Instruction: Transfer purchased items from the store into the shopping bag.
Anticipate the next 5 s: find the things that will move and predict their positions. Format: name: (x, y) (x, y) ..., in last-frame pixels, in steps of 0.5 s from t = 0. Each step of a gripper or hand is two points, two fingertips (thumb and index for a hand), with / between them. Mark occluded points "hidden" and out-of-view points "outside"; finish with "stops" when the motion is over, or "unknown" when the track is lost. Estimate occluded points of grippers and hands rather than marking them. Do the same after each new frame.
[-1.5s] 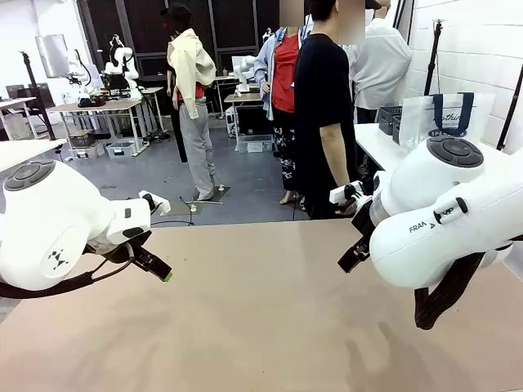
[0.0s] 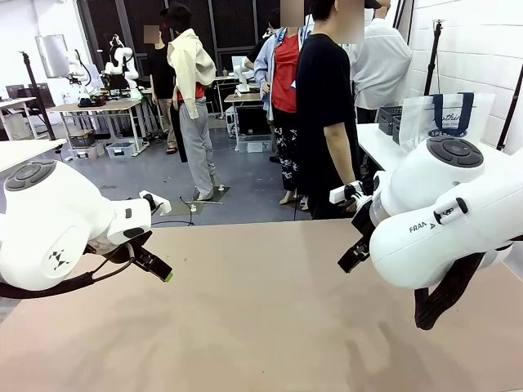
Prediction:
translucent white shopping bag with navy handles: (445, 127) (445, 127) (445, 127) (445, 127) (436, 123) (406, 113) (367, 122) (318, 138) (285, 177) (262, 220) (253, 240)
hand on the left: (362, 203)/(358, 212) (380, 170)/(378, 178) (397, 138)/(398, 145) (403, 122)/(405, 129) (393, 116)/(394, 122) (361, 108)/(362, 115) (327, 114)/(328, 121) (291, 126)/(293, 135) (261, 146)/(262, 155) (246, 172)/(243, 182) (238, 196)/(233, 207)
hand on the right: outside outside outside outside outside (366, 137)/(383, 147) outside outside (307, 194)/(312, 214) (299, 228)/(300, 247) (292, 245)/(291, 261)

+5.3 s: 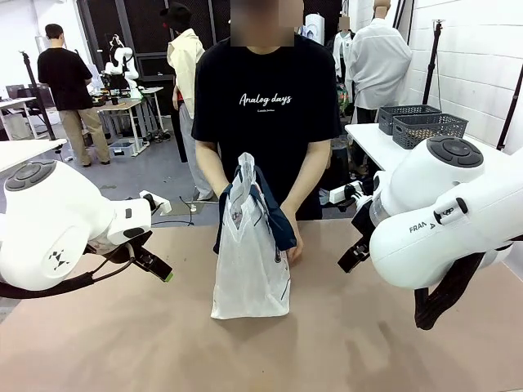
hand on the left: (233, 201)/(229, 212) (236, 188)/(232, 197) (233, 195)/(228, 205) (235, 203)/(231, 213) (260, 213)/(256, 223) (295, 220)/(291, 229) (354, 212)/(350, 221) outside (428, 129)/(422, 143) (427, 130)/(423, 145) (423, 132)/(420, 145)
hand on the right: (291, 246)/(290, 262) (320, 189)/(328, 194) (329, 196)/(335, 203) (337, 201)/(341, 210) outside outside outside outside (392, 134)/(400, 143) outside (391, 128)/(393, 143)
robot's left gripper: (168, 279)/(142, 263) (168, 279)/(142, 263) (168, 279)/(142, 263) (168, 275)/(143, 258) (161, 243)/(136, 222) (158, 240)/(133, 217) (156, 243)/(130, 221) (166, 220)/(134, 208) (191, 189)/(157, 186) (201, 191)/(166, 193) (220, 181)/(183, 192)
robot's right gripper: (370, 250)/(343, 269) (370, 250)/(343, 269) (370, 250)/(343, 269) (352, 251)/(325, 268) (349, 230)/(322, 242) (352, 221)/(325, 233) (352, 220)/(324, 232) (343, 188)/(310, 192) (320, 155)/(284, 157) (319, 157)/(283, 158) (297, 159)/(261, 156)

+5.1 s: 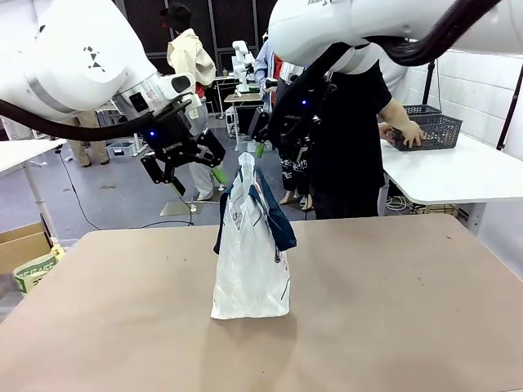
translucent white shopping bag with navy handles: (253, 243) (253, 243) (253, 243) (253, 243) (252, 242) (250, 241) (249, 239) (248, 236) (248, 232) (257, 230) (261, 230)
dark gray plastic basket: (424, 132) (428, 122) (431, 127) (434, 133) (419, 165) (387, 203) (391, 226) (405, 240) (411, 249) stops
brown spiral notebook: (422, 135) (426, 126) (428, 131) (430, 136) (404, 162) (369, 190) (375, 210) (387, 224) (392, 232) (392, 234) (393, 229)
black stapler: hidden hidden hidden hidden hidden (392, 215) (392, 242) (405, 259) (410, 266) stops
glue stick with red cap: hidden hidden hidden hidden hidden hidden hidden (379, 269) (382, 275) (383, 278) (384, 279)
yellow utility knife: hidden hidden hidden hidden hidden (405, 216) (409, 244) (424, 263) (432, 273) (433, 276) (434, 277)
hand on the left: (422, 132)/(419, 145) (427, 124)/(424, 136) (421, 129)/(420, 143) (416, 133)/(415, 149) (381, 157)/(381, 175) (337, 168)/(337, 194) (342, 182)/(339, 211) (350, 195)/(349, 224) (353, 202)/(350, 230) (352, 202)/(350, 226) (354, 199)/(349, 217)
hand on the right: (391, 128)/(393, 143) (387, 125)/(392, 135) (387, 123)/(393, 134) (387, 121)/(393, 133) (377, 136)/(372, 149) (355, 160)/(346, 170) (364, 176)/(354, 185) (375, 187)/(363, 195) (379, 191)/(370, 198) (389, 184)/(397, 190) (394, 208)/(417, 218)
robot's left gripper: (222, 183)/(186, 194) (233, 189)/(196, 201) (237, 182)/(201, 196) (238, 194)/(201, 207) (238, 197)/(202, 211) (233, 200)/(205, 211) (221, 206)/(210, 210) (199, 212)/(199, 212) (184, 210)/(183, 210) (186, 211)/(185, 211) (189, 215)/(188, 215)
robot's right gripper: (293, 161)/(257, 157) (280, 170)/(245, 165) (279, 179)/(244, 174) (278, 187)/(242, 182) (278, 191)/(243, 186) (271, 194)/(246, 189) (266, 198)/(259, 197) (288, 194)/(287, 194) (313, 198)/(312, 198) (328, 198)/(328, 198) (334, 200)/(334, 200)

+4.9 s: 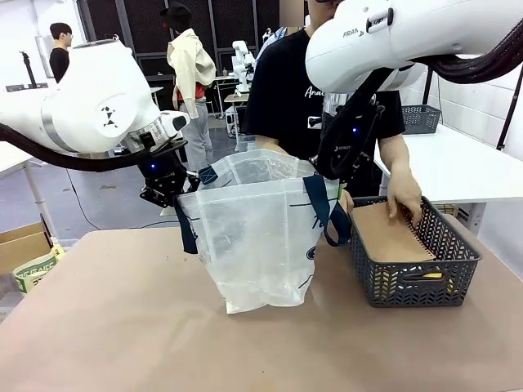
brown spiral notebook: (392, 235) (395, 204) (361, 173) (341, 156) (343, 159) (345, 159) (347, 159) (342, 159) (289, 134) (251, 127) (256, 173)
black stapler: (412, 268) (412, 268) (412, 268) (412, 268) (412, 268) (406, 256) (399, 241) (395, 252) (401, 199) (399, 157) (380, 143)
yellow tape measure: hidden hidden hidden hidden hidden hidden (422, 257) (420, 247) (411, 247) (406, 247) (406, 247)
glue stick with red cap: (384, 279) (384, 279) (384, 279) (384, 279) (383, 272) (383, 269) stops
white marker with blue cap: hidden (403, 255) (403, 255) (403, 255) (403, 255) (401, 252) (400, 249) (391, 243) (384, 239) (380, 236) (380, 236)
hand on the left: (352, 203)/(349, 222) (362, 183)/(351, 194) (335, 158)/(329, 171) (320, 145)/(316, 157) (320, 148)/(316, 159) (321, 148)/(317, 160) (321, 148)/(317, 159) (322, 149)/(318, 160) (271, 117)/(274, 124) (234, 105)/(244, 106) (253, 140)/(239, 147)
hand on the right: (392, 216)/(415, 225) (400, 177)/(424, 189) (401, 226)/(416, 237) (402, 260)/(413, 272) (399, 262)/(413, 278) (394, 249)/(414, 269) (391, 234)/(415, 257) (385, 247)/(412, 256) (388, 199)/(409, 210) (387, 166)/(398, 175) (376, 148)/(378, 161)
robot's left gripper: (188, 216)/(187, 216) (191, 216)/(190, 216) (192, 213)/(191, 213) (192, 213)/(191, 213) (192, 213)/(191, 213) (192, 213)/(191, 213) (195, 212)/(194, 212) (199, 211)/(199, 211) (197, 212)/(197, 212) stops

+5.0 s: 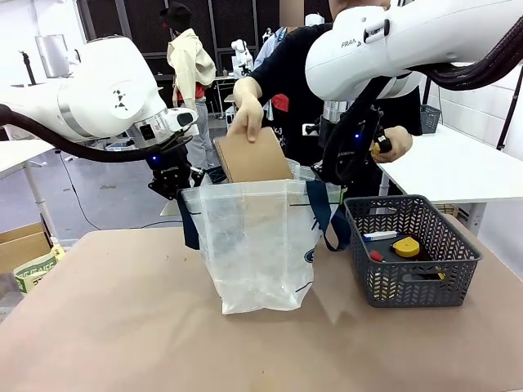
brown spiral notebook: (256, 173) (254, 243) (257, 254) stops
black stapler: (380, 143) hidden (257, 100) (246, 170) (243, 219) (274, 292) stops
yellow tape measure: (406, 247) (406, 247) (406, 247) (406, 247) (406, 247) (406, 247) (406, 247) (403, 246) (395, 247) hidden hidden
yellow utility knife: (437, 276) (437, 276) (437, 276) (437, 276) (437, 276) (437, 276) (437, 276) (435, 276) (427, 274) (425, 265) (427, 243)
black-handled scissors: (427, 266) (427, 266) (427, 266) (427, 266) (427, 266) (427, 266) (427, 266) (427, 266) (427, 267) (426, 263) (423, 243)
hand on the left: (253, 140)/(239, 147) (257, 185)/(247, 196) (240, 111)/(239, 137) (229, 136)/(233, 150) (227, 141)/(226, 160) (279, 149)/(274, 161) (335, 207)/(343, 220) (375, 246)/(382, 260) (390, 255)/(384, 268) (394, 258)/(389, 272) (382, 240)/(378, 253)
hand on the right: (376, 148)/(378, 161) (359, 135)/(360, 147) (267, 112)/(275, 122) (265, 174)/(253, 180) (253, 194)/(235, 199) outside outside (407, 254)/(435, 262) (410, 261)/(436, 265) (414, 257)/(439, 262) (415, 239)/(439, 244)

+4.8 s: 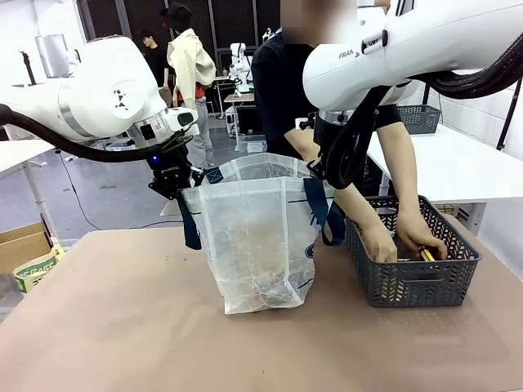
glue stick with red cap: (383, 271) hidden hidden (269, 113) (244, 197) (240, 269) (245, 283) stops
yellow utility knife: (427, 256) (426, 223) (425, 190) hidden (271, 143) (243, 177) (236, 224) (239, 289) stops
black-handled scissors: (425, 257) (420, 222) (415, 187) hidden (281, 138) (255, 161) (250, 204) (259, 275) (261, 282) stops
hand on the left: (394, 258)/(389, 272) (365, 213)/(362, 225) (335, 168)/(336, 178) (268, 110)/(266, 123) (241, 151)/(231, 162) (233, 165)/(222, 177) (237, 143)/(230, 156) (255, 138)/(250, 152) (309, 148)/(305, 161) (375, 207)/(374, 218) (373, 254)/(391, 259)
hand on the right: (417, 253)/(443, 257) (411, 217)/(434, 224) (406, 181)/(425, 191) outside (285, 126)/(283, 145) (262, 143)/(259, 167) (253, 165)/(257, 186) (254, 184)/(266, 204) outside (389, 222)/(405, 236) (388, 227)/(401, 243)

